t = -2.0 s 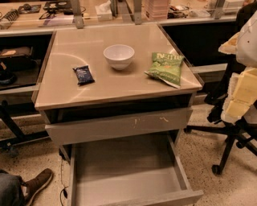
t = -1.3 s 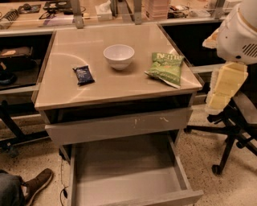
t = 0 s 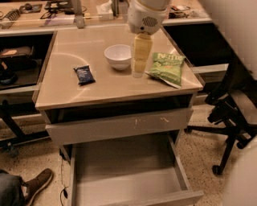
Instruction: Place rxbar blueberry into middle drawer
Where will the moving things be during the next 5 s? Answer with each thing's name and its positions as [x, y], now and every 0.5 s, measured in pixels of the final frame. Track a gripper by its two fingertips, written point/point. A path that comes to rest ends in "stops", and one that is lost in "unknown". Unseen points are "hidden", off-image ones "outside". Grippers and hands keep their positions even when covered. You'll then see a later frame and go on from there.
robot gripper with yellow fingers: [137, 76]/[128, 27] [133, 74]/[124, 26] [124, 71]/[113, 27] [112, 69]/[99, 28] [106, 66]/[93, 28] [102, 69]/[89, 31] [97, 73]/[85, 37] [96, 76]/[84, 40] [92, 85]/[78, 49] [91, 87]/[77, 51] [90, 89]/[76, 54]

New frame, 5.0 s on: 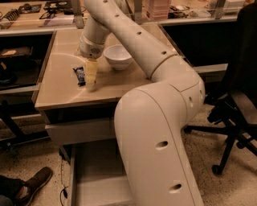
dark blue rxbar blueberry: [84, 75] [84, 75] [84, 76] [84, 76] [84, 76] [83, 76] [82, 75] [82, 78] [82, 80] [82, 88] [83, 91]
robot gripper with yellow fingers: [90, 89]/[76, 54] [89, 88]/[77, 57] [86, 86]/[79, 64] [84, 84]/[80, 69] [83, 82]/[80, 70] [82, 81]/[80, 71] [82, 79]/[80, 71] [82, 83]/[80, 74] [82, 86]/[80, 76] [81, 95]/[79, 84] [82, 99]/[80, 88]

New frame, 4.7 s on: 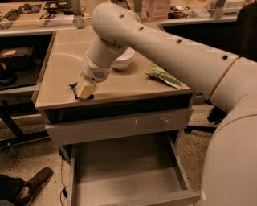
dark blue rxbar blueberry: [82, 91] [83, 92] [84, 102] [86, 116] [88, 130] [92, 141] [96, 152] [100, 161] [101, 165] [103, 166] [105, 165]
robot gripper with yellow fingers: [81, 98]/[79, 87] [82, 99]/[80, 88] [83, 109]/[81, 98] [84, 122]/[83, 113] [85, 136]/[84, 127] [89, 147]/[88, 139] [93, 158]/[92, 150] [96, 167]/[95, 159] [97, 170]/[96, 163] [99, 171]/[98, 164] [102, 169]/[101, 163]

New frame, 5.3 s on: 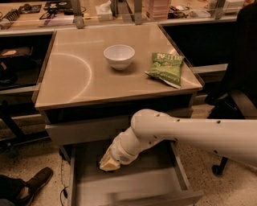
dark blue rxbar blueberry: [107, 165] [110, 166] [114, 167] [112, 171] [110, 171] [112, 168] [113, 166] [115, 165] [115, 164] [115, 164] [115, 167]
robot gripper with yellow fingers: [103, 169]/[102, 162] [106, 170]/[105, 163] [111, 171]/[110, 165] [109, 174]/[108, 168] [108, 174]/[107, 169] [109, 172]/[108, 166] [110, 169]/[109, 164] [111, 168]/[111, 163] [112, 167]/[111, 162] [111, 169]/[112, 160] [110, 174]/[115, 154]

